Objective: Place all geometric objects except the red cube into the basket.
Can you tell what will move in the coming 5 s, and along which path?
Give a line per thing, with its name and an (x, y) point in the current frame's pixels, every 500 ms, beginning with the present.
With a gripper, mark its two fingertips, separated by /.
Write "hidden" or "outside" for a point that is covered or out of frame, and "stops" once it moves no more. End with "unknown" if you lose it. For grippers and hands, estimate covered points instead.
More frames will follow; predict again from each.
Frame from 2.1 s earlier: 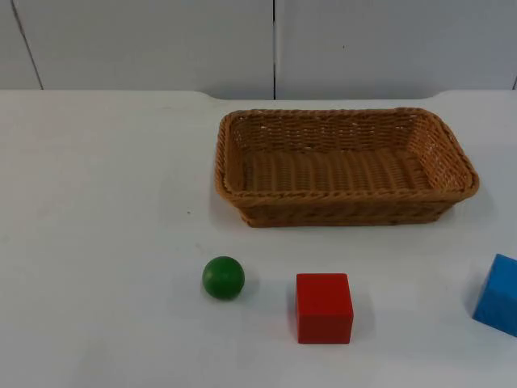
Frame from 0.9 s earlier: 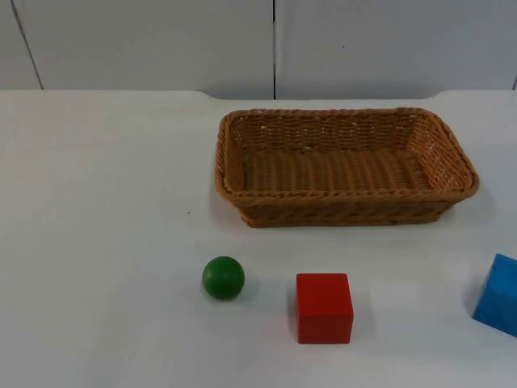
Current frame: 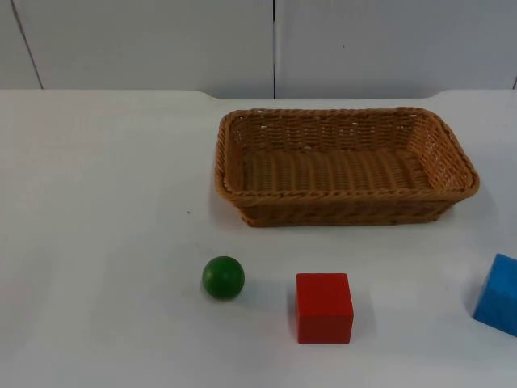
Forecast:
green ball: (224, 277) (224, 277) (224, 277) (219, 277) (215, 276) (215, 248) (219, 184) (279, 135) (294, 169) (327, 180) (364, 188)
robot's left gripper: outside (93, 199)/(173, 211) (172, 245)/(243, 265) (181, 269)/(249, 287) (200, 276)/(237, 284) (201, 232)/(236, 241) (215, 170)/(249, 181) (277, 125)/(308, 135) (282, 163)/(310, 173) (283, 157)/(331, 169) (272, 90)/(328, 98)

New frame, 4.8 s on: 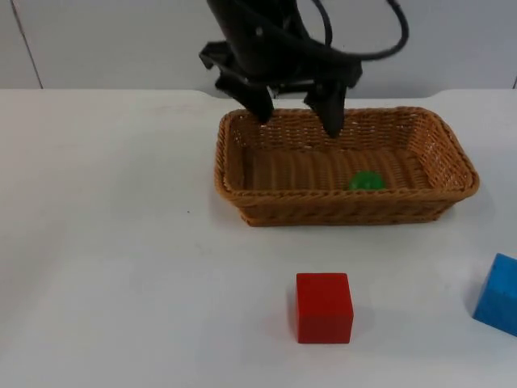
blue cube: (507, 296) (507, 296) (507, 296) (507, 296) (507, 296) (507, 296) (507, 296) (510, 283) (512, 267) (515, 254) hidden
robot's left gripper: (278, 122)/(331, 131) (224, 115)/(283, 128) (140, 166)/(203, 182) outside/(29, 205) outside/(6, 166) outside outside stops
robot's right gripper: outside outside outside outside outside outside outside (481, 260)/outside (463, 283)/outside (507, 213)/outside outside

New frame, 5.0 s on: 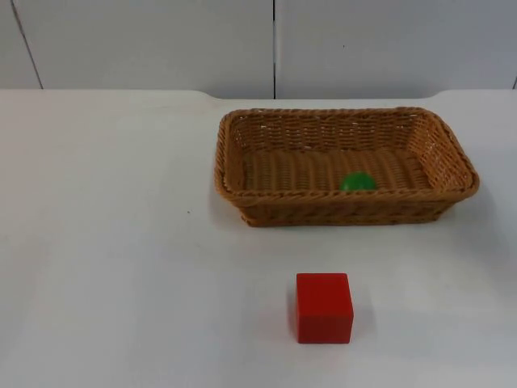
blue cube: hidden (508, 121) (446, 125) (416, 166) stops
robot's right gripper: outside (510, 130)/outside (395, 122)/(427, 115) (377, 158)/(410, 150) (389, 55)/(441, 46) outside outside outside outside outside outside

